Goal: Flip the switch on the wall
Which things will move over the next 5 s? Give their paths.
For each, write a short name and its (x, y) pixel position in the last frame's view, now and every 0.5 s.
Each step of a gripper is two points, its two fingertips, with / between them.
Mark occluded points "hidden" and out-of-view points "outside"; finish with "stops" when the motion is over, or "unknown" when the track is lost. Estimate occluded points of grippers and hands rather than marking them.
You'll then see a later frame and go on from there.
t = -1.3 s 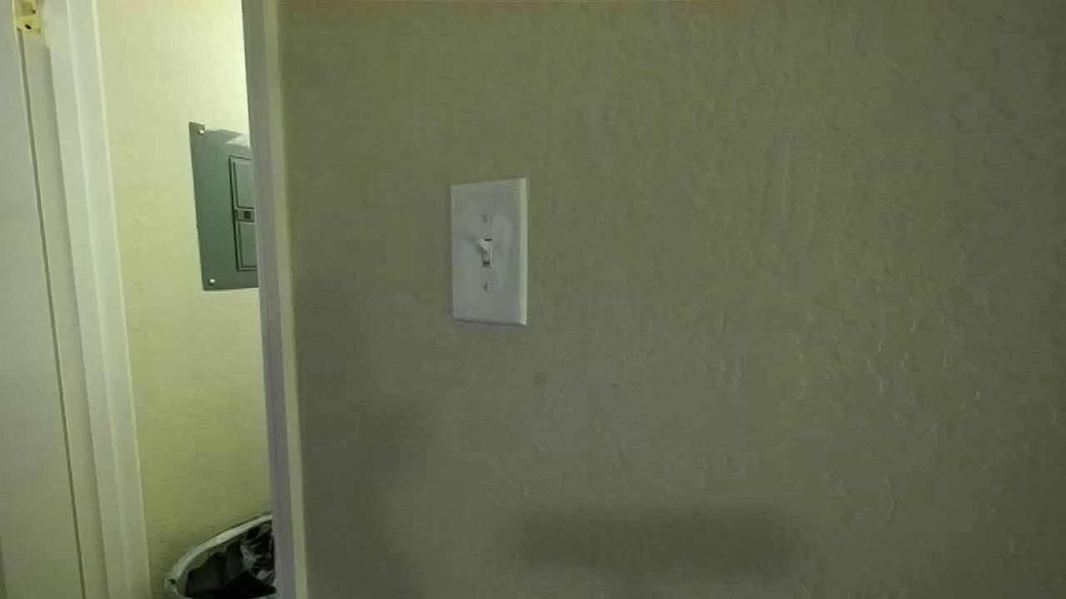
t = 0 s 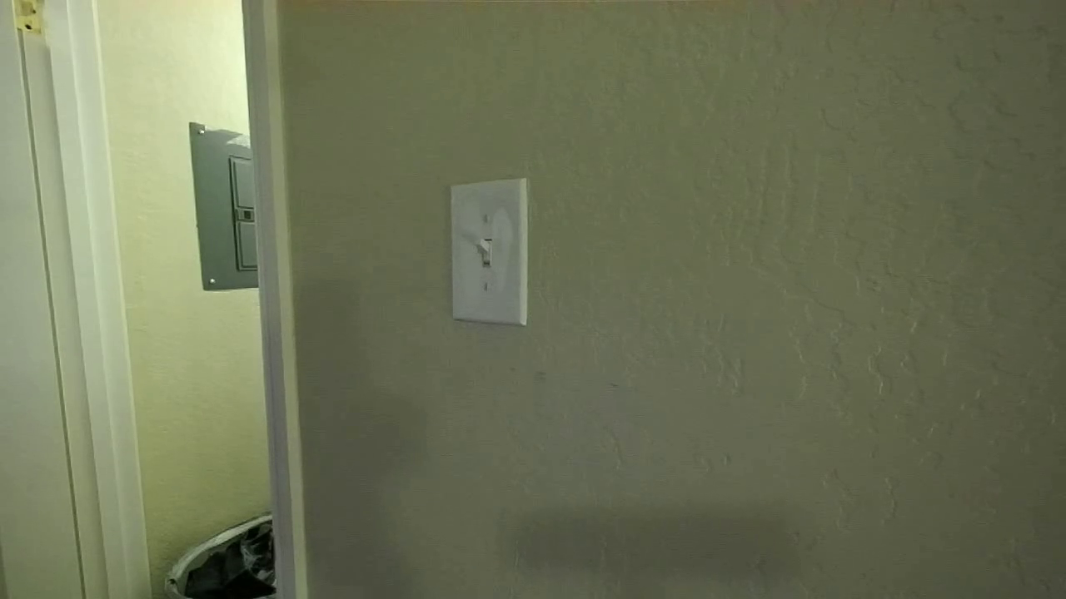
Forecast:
black robot gripper: outside outside outside (66, 470)/(189, 513) (160, 424)/(280, 446) (286, 331)/(390, 330) (384, 272)/(456, 265) (462, 235)/(496, 229) (469, 241)/(488, 237) (474, 248)/(481, 246) (458, 269)/(465, 267)

